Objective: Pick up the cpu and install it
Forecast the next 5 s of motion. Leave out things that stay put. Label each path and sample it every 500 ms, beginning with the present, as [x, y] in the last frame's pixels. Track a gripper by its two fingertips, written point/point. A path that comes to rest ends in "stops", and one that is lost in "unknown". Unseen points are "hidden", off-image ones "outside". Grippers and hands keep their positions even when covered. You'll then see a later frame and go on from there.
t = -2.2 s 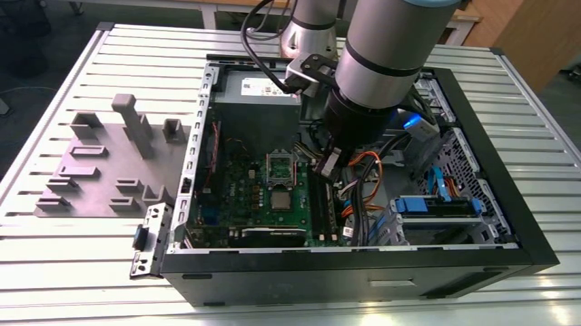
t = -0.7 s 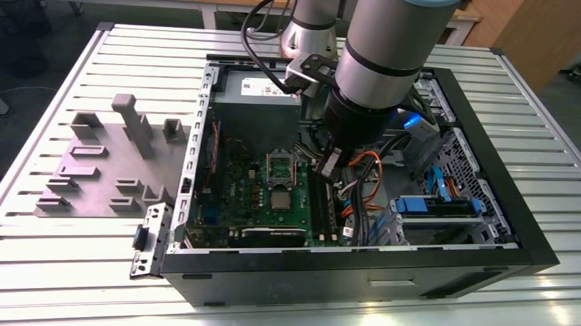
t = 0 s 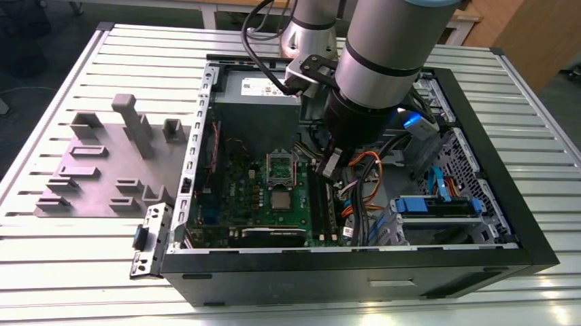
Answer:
gripper: [331, 182]/[331, 182] [331, 182]/[331, 182] [331, 182]/[331, 182] [330, 181]/[330, 182] [330, 181]/[330, 182] [329, 179]/[329, 180] [328, 174]/[328, 174] [328, 174]/[328, 174] [327, 172]/[327, 172] [326, 167]/[326, 167] [324, 167]/[324, 167]

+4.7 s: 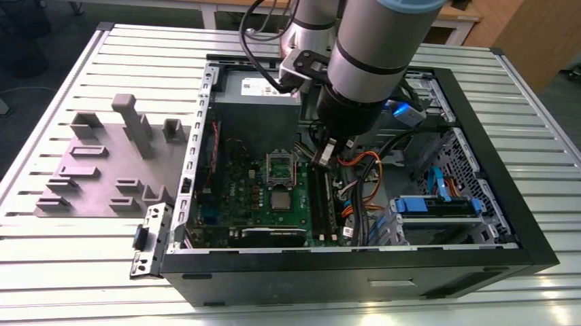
gripper: [326, 167]/[325, 167] [323, 167]/[323, 167] [323, 166]/[323, 166] [322, 165]/[322, 165] [321, 164]/[321, 164] [321, 163]/[321, 163] [320, 163]/[320, 164] [320, 163]/[320, 164] [319, 161]/[319, 161] [318, 156]/[318, 156] [317, 155]/[317, 155]

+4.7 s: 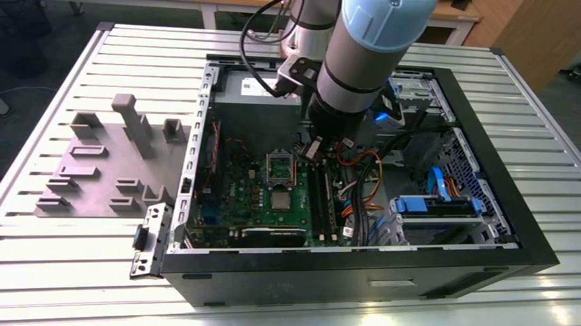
gripper: [317, 155]/[317, 155] [316, 156]/[316, 156] [313, 155]/[312, 155] [311, 155]/[311, 156] [309, 156]/[309, 156] [308, 154]/[308, 154] [307, 155]/[307, 155] stops

